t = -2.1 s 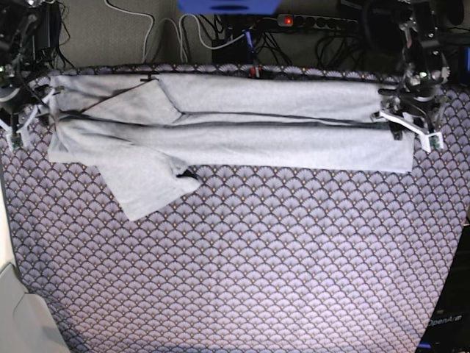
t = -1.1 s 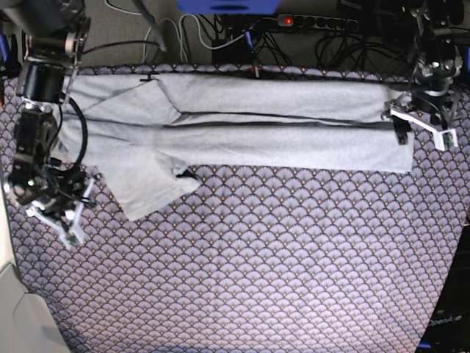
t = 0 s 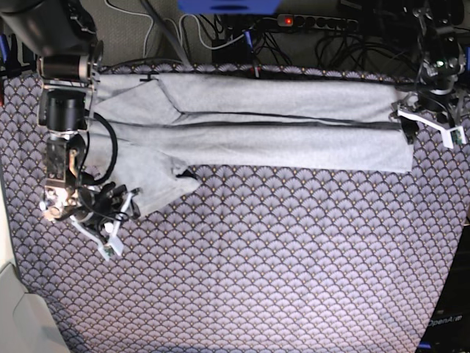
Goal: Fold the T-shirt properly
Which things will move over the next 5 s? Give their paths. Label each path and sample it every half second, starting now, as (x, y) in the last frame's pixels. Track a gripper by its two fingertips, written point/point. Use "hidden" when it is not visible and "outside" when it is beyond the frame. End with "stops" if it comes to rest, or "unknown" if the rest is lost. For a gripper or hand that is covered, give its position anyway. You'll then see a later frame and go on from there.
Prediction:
grey T-shirt: (220, 129) (220, 129) (221, 128) (222, 127) (225, 125) (229, 123) stops
robot's left gripper: (435, 133)/(407, 142) (435, 133)/(407, 141) (435, 133)/(407, 142) (436, 134)/(407, 142) (436, 133)/(407, 141) (445, 133)/(417, 141) (448, 130)/(420, 139) (450, 126)/(422, 135) (450, 124)/(421, 132) (450, 125)/(422, 133) (456, 125)/(428, 134)
robot's right gripper: (138, 213)/(123, 219) (139, 208)/(124, 214) (133, 204)/(131, 205) (119, 201)/(117, 202) (99, 170)/(97, 171) (88, 138)/(87, 139) (88, 121)/(87, 122) (91, 110)/(89, 111) (99, 102)/(97, 103) (103, 93)/(94, 98) (81, 105)/(65, 111)

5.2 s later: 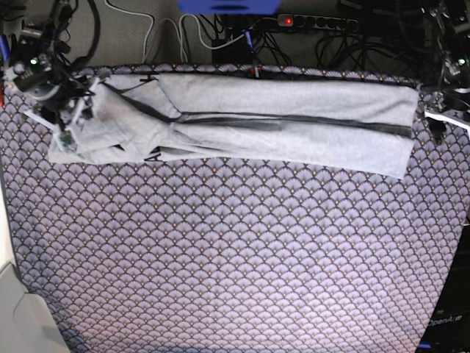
grey T-shirt: (231, 122) (231, 122) (231, 122) (230, 122) (230, 122) (230, 122) (229, 121) (220, 121) (200, 122) (188, 122) (182, 121)
robot's left gripper: (464, 132)/(437, 142) (447, 142)/(419, 153) (425, 149)/(398, 159) (417, 135)/(391, 145) (411, 136)/(385, 144) (399, 135)/(387, 138) (396, 140)/(393, 141) (374, 160)/(370, 161) (283, 152)/(278, 151) (234, 152)/(229, 150) (218, 149)/(214, 147)
robot's right gripper: (91, 115)/(79, 120) (97, 116)/(92, 119) stops

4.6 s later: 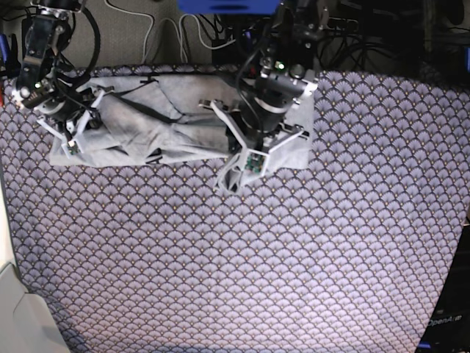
grey T-shirt: (186, 121) (181, 121) (178, 121) stops
robot's left gripper: (233, 152)/(229, 150) (215, 148)/(211, 146) (206, 144)/(201, 142) (212, 140)/(208, 139) (207, 138)/(195, 136) (216, 158)/(196, 156) (223, 138)/(223, 138) (235, 122)/(235, 122) (207, 108)/(207, 108) (236, 123)/(235, 123) (249, 114)/(249, 114)

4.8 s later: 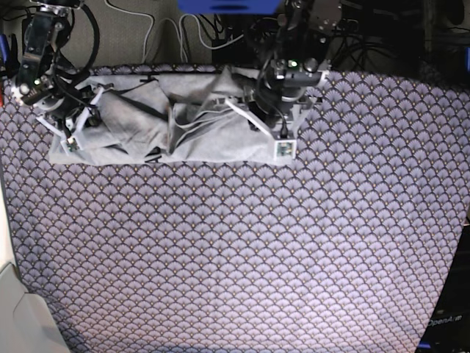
robot's left gripper: (251, 125)/(251, 125) (231, 106)/(231, 106) (203, 115)/(203, 115) (248, 120)/(247, 120) (239, 100)/(239, 100) (197, 110)/(197, 110) (272, 119)/(272, 119) stops
robot's right gripper: (99, 115)/(94, 117) (99, 115)/(94, 117) (99, 115)/(94, 117) (99, 114)/(94, 116) (99, 114)/(94, 116) (99, 115)/(94, 117) (43, 129)/(38, 131) (48, 132)/(31, 137) (37, 129)/(20, 131) (52, 131)/(22, 133) (55, 130)/(26, 133)

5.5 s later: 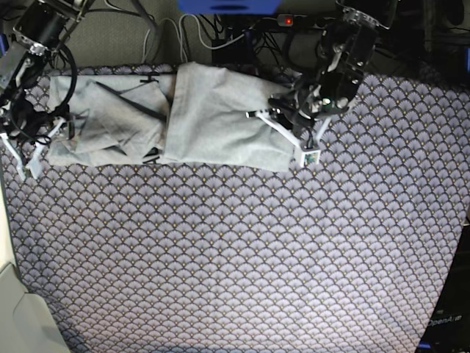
robot's left gripper: (273, 120)/(273, 120) (273, 122)/(273, 122) (273, 123)/(273, 123) (273, 123)/(273, 123) (273, 123)/(273, 123) (273, 123)/(273, 123) (274, 125)/(274, 125) (292, 138)/(292, 138) (308, 128)/(308, 128) (307, 129)/(307, 129) (312, 134)/(312, 134)
robot's right gripper: (71, 132)/(41, 136) (72, 130)/(45, 131) (78, 131)/(51, 131) (79, 131)/(52, 132) (82, 134)/(67, 133) (81, 123)/(65, 124) (82, 122)/(66, 123) (78, 122)/(75, 123) (78, 127)/(75, 127) (82, 135)/(79, 136) (96, 138)/(93, 139)

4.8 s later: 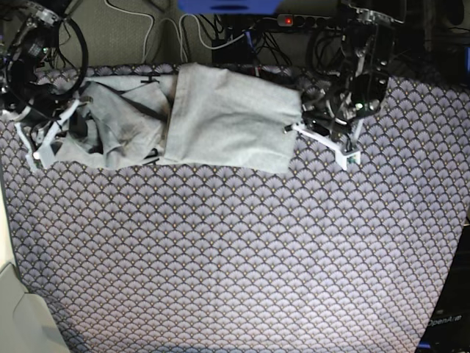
grey T-shirt: (180, 120) (188, 120) (198, 121) (212, 120) (225, 121) (230, 121) (233, 120) (236, 120) (238, 119) stops
robot's left gripper: (308, 129)/(307, 129) (320, 128)/(320, 128) (333, 134)/(333, 134) (354, 137)/(353, 137) (353, 137)/(353, 137) (352, 130)/(352, 131) (351, 124)/(351, 124) (351, 120)/(351, 120) (353, 109)/(353, 109) (361, 102)/(361, 103) (357, 99)/(357, 99)
robot's right gripper: (84, 133)/(81, 134) (112, 138)/(108, 139) (145, 146)/(141, 148) (177, 134)/(174, 136) (228, 123)/(225, 126) (266, 133)/(263, 136) (283, 122)/(281, 126) (292, 118)/(281, 133) (302, 126)/(289, 148) (275, 138)/(264, 160) (281, 144)/(271, 165)

